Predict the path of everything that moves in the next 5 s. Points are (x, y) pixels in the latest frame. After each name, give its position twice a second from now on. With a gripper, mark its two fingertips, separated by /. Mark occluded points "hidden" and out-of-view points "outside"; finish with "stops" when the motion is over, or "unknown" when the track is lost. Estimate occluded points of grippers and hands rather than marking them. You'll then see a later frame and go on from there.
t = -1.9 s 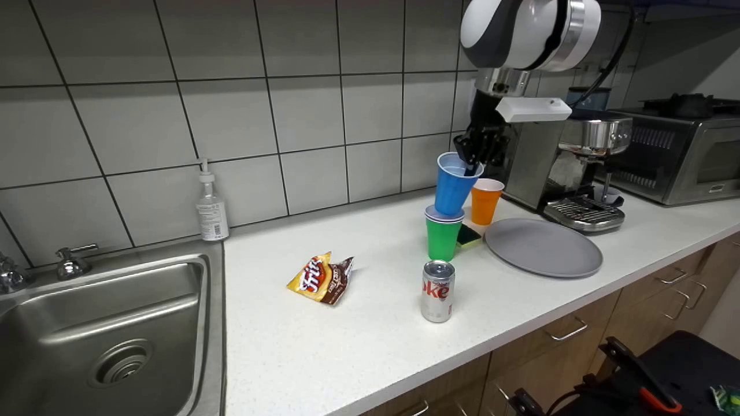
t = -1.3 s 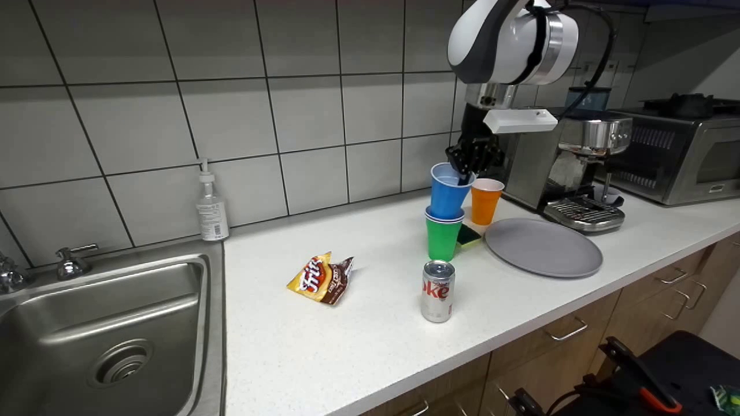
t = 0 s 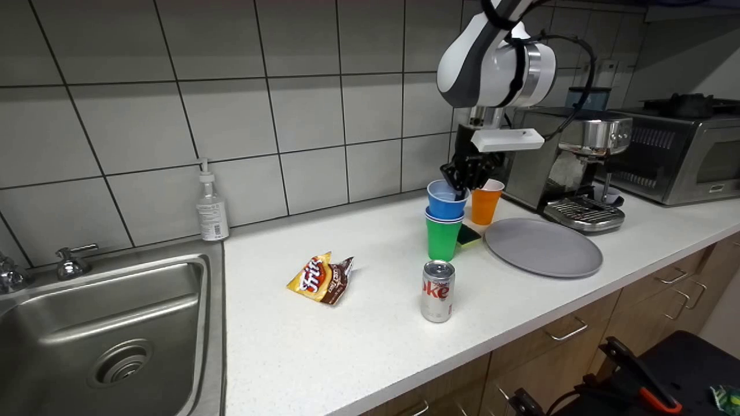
blue plastic cup: (445, 208) (444, 218) (444, 228) stops
gripper: (462, 204)/(460, 204) (466, 204)/(456, 205) (479, 198)/(452, 203) (492, 191)/(460, 195) (507, 186)/(471, 190) (509, 187)/(473, 190) (509, 188)/(473, 190) (511, 189)/(474, 190) (526, 187)/(487, 184) stops

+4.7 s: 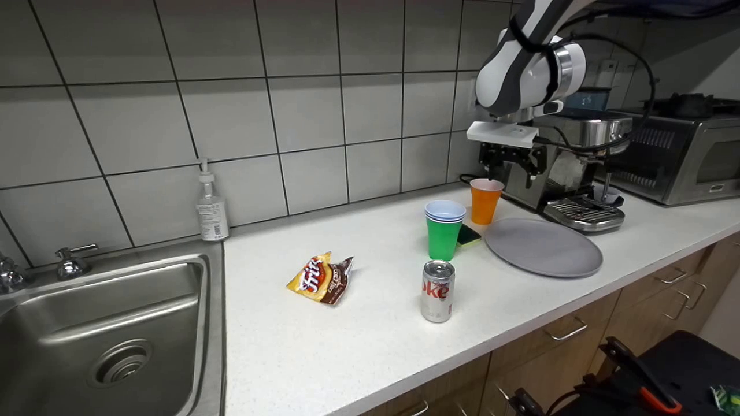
orange plastic cup: (486, 201) (486, 201) (486, 201) (486, 201) (486, 201) (486, 202) (487, 200) (488, 196) (492, 190) (495, 182) (488, 175)
gripper: (528, 186)/(493, 180) (523, 189)/(490, 182) (519, 192)/(488, 185) (515, 198)/(486, 191) (511, 201)/(487, 195) (504, 200)/(496, 198) (502, 194)/(501, 193) (504, 189)/(502, 189) (506, 178)/(504, 178) (511, 174)/(509, 174) (504, 168)/(503, 167)

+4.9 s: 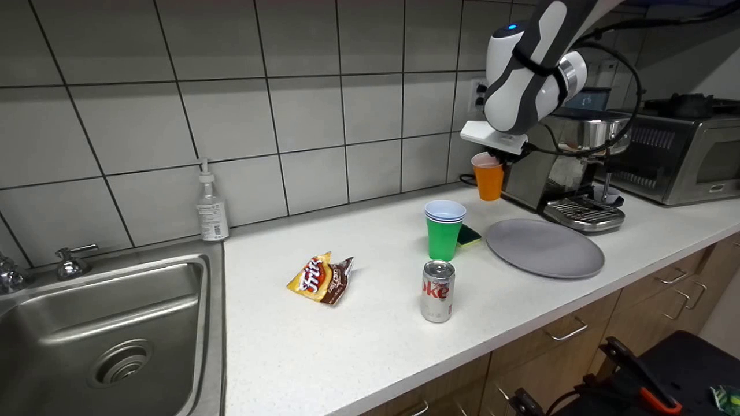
orange plastic cup: (489, 176) (483, 172) (476, 168) (469, 163) (461, 158) (455, 165) (449, 171) (447, 177) (449, 182) (451, 188) (452, 193)
gripper: (505, 169)/(503, 168) (501, 163)/(499, 163) (494, 160)/(492, 160) (488, 153)/(486, 153) (482, 151)/(480, 150) (470, 158)/(468, 157) (465, 163)/(463, 162) (471, 164)/(469, 163) (472, 170)/(470, 169) (473, 177)/(470, 177) (474, 181)/(471, 180)

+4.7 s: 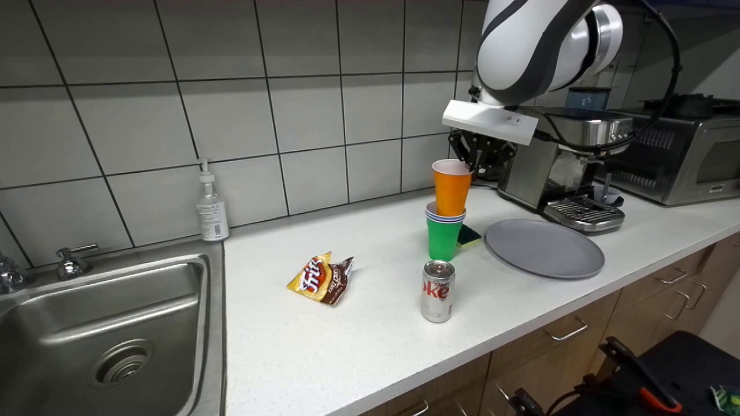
orange plastic cup: (452, 190) (452, 194) (451, 199) (451, 204) (447, 207) (444, 211) (445, 217) (446, 222) stops
gripper: (473, 179)/(471, 178) (474, 182)/(471, 182) (473, 187)/(470, 187) (471, 193)/(468, 193) (463, 197)/(461, 197) (459, 201)/(457, 201) (463, 205)/(460, 205) (475, 207)/(451, 202) (483, 202)/(445, 194) (493, 193)/(453, 187) (501, 191)/(459, 191)

